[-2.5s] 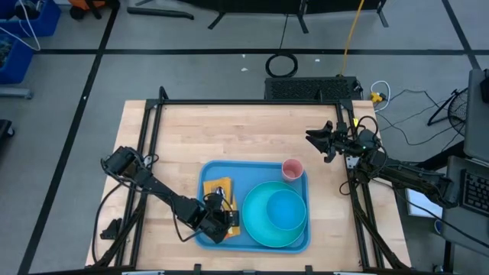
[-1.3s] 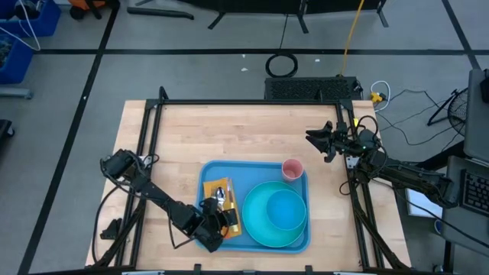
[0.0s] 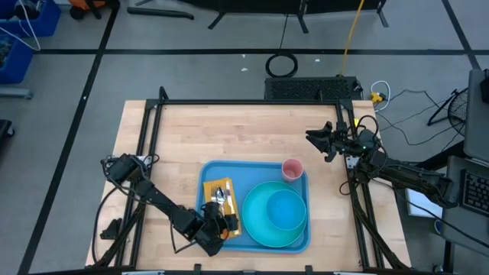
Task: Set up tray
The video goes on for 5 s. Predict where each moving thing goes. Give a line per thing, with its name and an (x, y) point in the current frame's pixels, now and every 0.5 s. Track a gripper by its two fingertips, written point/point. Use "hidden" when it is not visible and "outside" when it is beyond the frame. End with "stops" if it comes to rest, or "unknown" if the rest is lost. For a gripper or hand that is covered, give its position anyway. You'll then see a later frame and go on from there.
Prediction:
robot's left gripper: (234, 221)/(238, 221) (231, 224)/(235, 223) (223, 221)/(228, 221) (196, 173)/(200, 178) (184, 159)/(187, 164) (187, 163)/(188, 169) (189, 159)/(189, 165) (190, 148)/(190, 155) stops
robot's right gripper: (306, 135)/(306, 131) (306, 136)/(306, 131) (306, 136)/(306, 131) (306, 135)/(306, 132) (308, 141)/(306, 137) (346, 167)/(340, 161) (333, 153)/(329, 147) (329, 135)/(328, 128) (336, 129)/(336, 124) (328, 110)/(332, 107) (302, 134)/(304, 129)

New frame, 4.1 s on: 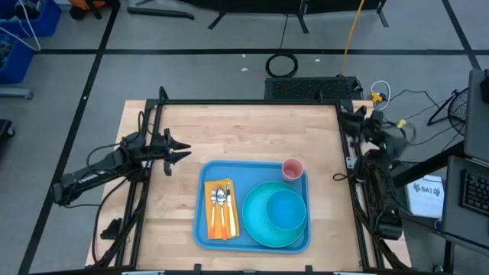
robot's right gripper: (336, 120)/(336, 116) (324, 112)/(327, 109) (300, 140)/(301, 134) (294, 156)/(295, 150) (304, 158)/(305, 151) (305, 161)/(305, 155) (305, 171)/(304, 165) stops

